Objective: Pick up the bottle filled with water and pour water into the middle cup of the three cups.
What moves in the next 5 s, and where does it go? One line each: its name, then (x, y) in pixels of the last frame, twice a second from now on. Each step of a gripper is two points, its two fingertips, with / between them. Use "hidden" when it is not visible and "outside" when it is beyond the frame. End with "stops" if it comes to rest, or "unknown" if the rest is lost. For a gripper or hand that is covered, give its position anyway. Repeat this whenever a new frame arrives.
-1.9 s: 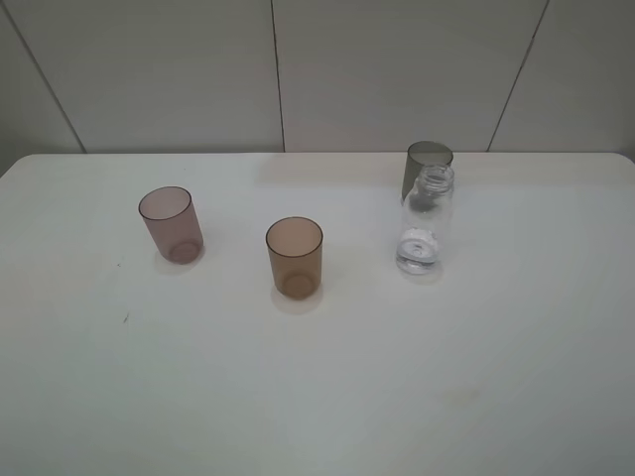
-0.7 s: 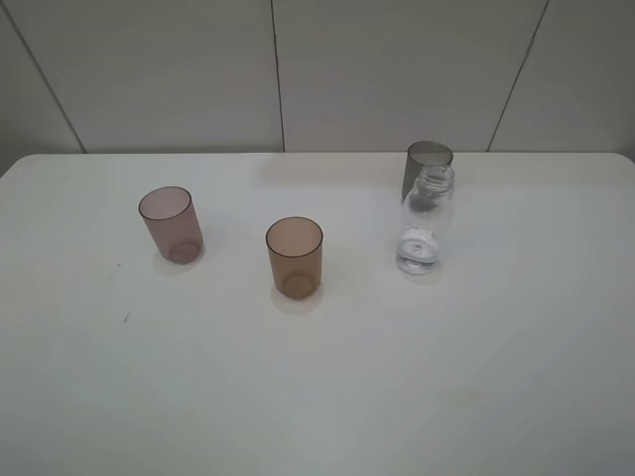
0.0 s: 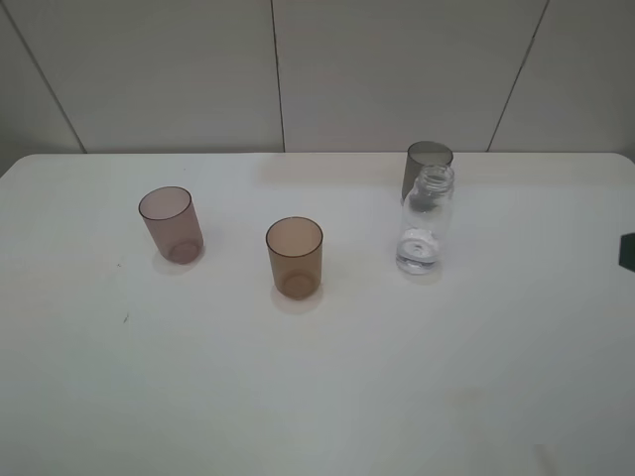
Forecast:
clear plastic bottle: (425, 220) (425, 220) (425, 220) (425, 220) (425, 220) (425, 220) (425, 220) (425, 220) (425, 220) (427, 215) (427, 202)
black robot gripper: (620, 250)/(633, 233) (466, 166)/(540, 149) (443, 217)/(520, 197) (426, 236)/(502, 216) (413, 232)/(484, 214) (400, 228)/(467, 213) (396, 217)/(461, 206) (394, 212)/(458, 201) (389, 214)/(454, 203) (395, 211)/(447, 200) (394, 203)/(444, 187)

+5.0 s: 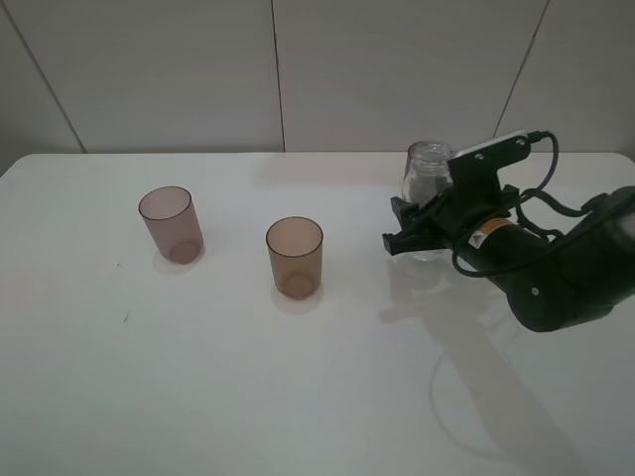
clear plastic bottle: (428, 203) (420, 190) (405, 184) (381, 190) (371, 190) (368, 186) (366, 181) (364, 176) (361, 170) (359, 164) (357, 163)
black robot gripper: (395, 203)/(444, 188) (389, 202)/(433, 168) (383, 205)/(410, 154) (366, 222)/(383, 156) (361, 225)/(371, 155) (363, 220)/(364, 151) (363, 214)/(356, 149) (363, 208)/(347, 147) (362, 201)/(339, 141) (361, 195)/(335, 134) (361, 193)/(333, 133)

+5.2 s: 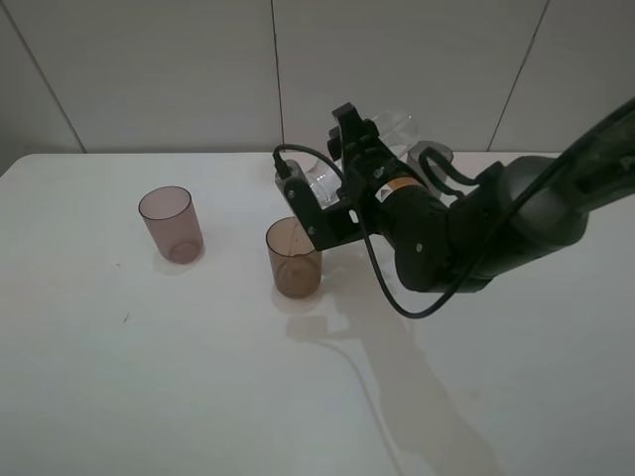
clear plastic bottle: (357, 163) (353, 153) (344, 151) (341, 150) (371, 138) (384, 138) (364, 163) (364, 187) (379, 186) (402, 170) (388, 201)
black robot gripper: (361, 192)/(332, 134) (361, 182)/(326, 126) (354, 184)/(313, 136) (351, 184)/(308, 140) (366, 172)/(342, 115) (358, 169)/(374, 106) (329, 186)/(379, 135) (326, 207)/(383, 164) (343, 206)/(397, 166) (365, 180)/(422, 160) (355, 204)/(409, 188)

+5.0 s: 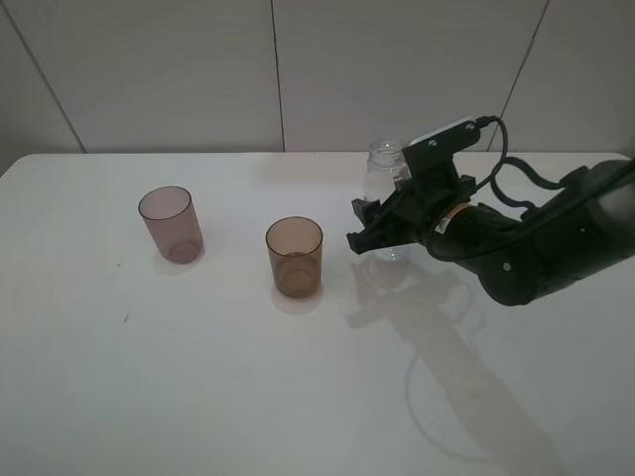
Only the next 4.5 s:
clear plastic bottle: (388, 201) (396, 212) (396, 215) stops
black robot gripper: (355, 204)/(409, 188) (365, 211)/(417, 195) (399, 176)/(461, 163) (433, 142)/(505, 130) (523, 140)/(602, 127) outside outside outside outside outside

